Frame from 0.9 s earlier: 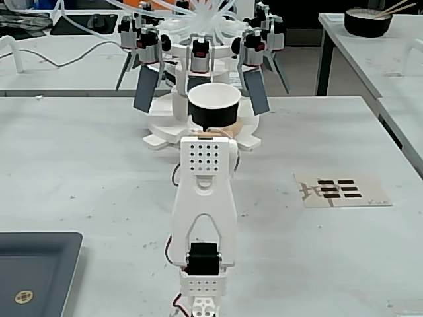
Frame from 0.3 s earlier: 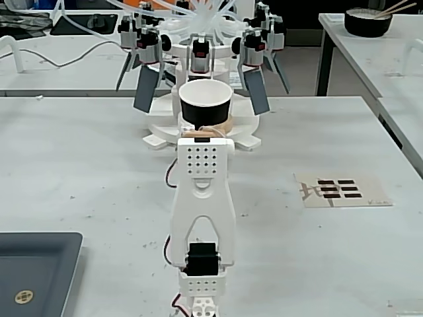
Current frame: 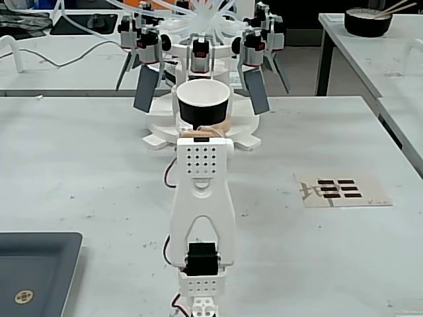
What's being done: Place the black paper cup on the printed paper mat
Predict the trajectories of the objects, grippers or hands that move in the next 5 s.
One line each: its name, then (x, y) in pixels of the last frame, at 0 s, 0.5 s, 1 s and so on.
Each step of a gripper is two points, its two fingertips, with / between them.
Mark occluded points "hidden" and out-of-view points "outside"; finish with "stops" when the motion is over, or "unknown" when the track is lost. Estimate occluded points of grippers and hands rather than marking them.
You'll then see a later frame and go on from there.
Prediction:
black paper cup: (203, 113) (203, 113) (203, 120) (217, 132) (231, 144) (248, 153) (279, 151) (308, 149) (331, 149) (341, 155) (344, 159)
robot gripper: (190, 104)/(217, 105) (190, 104)/(217, 105) (190, 112)/(218, 113) (204, 123)/(233, 125) (218, 134)/(248, 137) (235, 142)/(267, 146) (266, 139)/(297, 145) (296, 137)/(327, 144) (319, 136)/(349, 144) (329, 142)/(358, 150) (332, 145)/(361, 153)

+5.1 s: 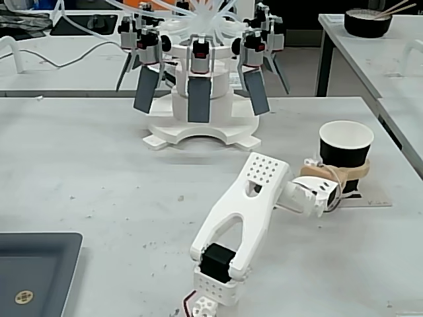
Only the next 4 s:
robot gripper: (332, 145)/(361, 154) (321, 145)/(364, 157) (310, 145)/(375, 166) (296, 150)/(381, 176) (261, 133)/(349, 154) (222, 111)/(307, 124) (173, 100)/(253, 104) (142, 108)/(209, 104) (151, 112)/(206, 110)

